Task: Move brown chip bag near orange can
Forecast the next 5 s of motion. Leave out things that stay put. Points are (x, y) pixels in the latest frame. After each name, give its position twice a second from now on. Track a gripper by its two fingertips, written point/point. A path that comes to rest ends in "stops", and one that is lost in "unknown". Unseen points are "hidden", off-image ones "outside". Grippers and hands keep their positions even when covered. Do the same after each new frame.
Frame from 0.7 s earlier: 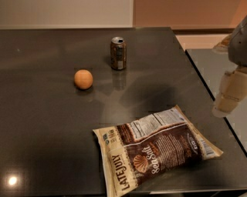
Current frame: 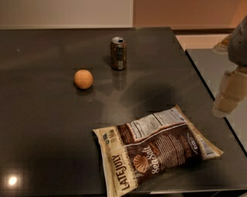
brown chip bag: (153, 147) (153, 147) (153, 147) (153, 147) (153, 147) (153, 147) (153, 147) (153, 148) (154, 148) (154, 148) (151, 138)
robot gripper: (213, 50)/(218, 115) (212, 50)/(218, 115) (211, 50)/(217, 115) (200, 55)/(213, 126) (183, 66)/(208, 139) (167, 81)/(203, 152) (161, 93)/(200, 162) (161, 103)/(194, 162) (162, 113)/(188, 162) (163, 120)/(181, 159) (163, 112)/(173, 134)

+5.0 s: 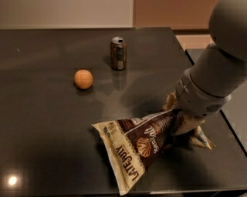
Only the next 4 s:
brown chip bag: (151, 138) (147, 118) (146, 93) (149, 74) (150, 64) (147, 67) (142, 70) (139, 70) (140, 63)
robot gripper: (163, 112)/(173, 134) (160, 90)/(168, 111) (156, 67)/(166, 86) (155, 51)/(167, 67) (154, 45)/(166, 58) (152, 48)/(163, 61) (148, 51)/(159, 64) (142, 49)/(159, 68) (136, 38)/(169, 77)

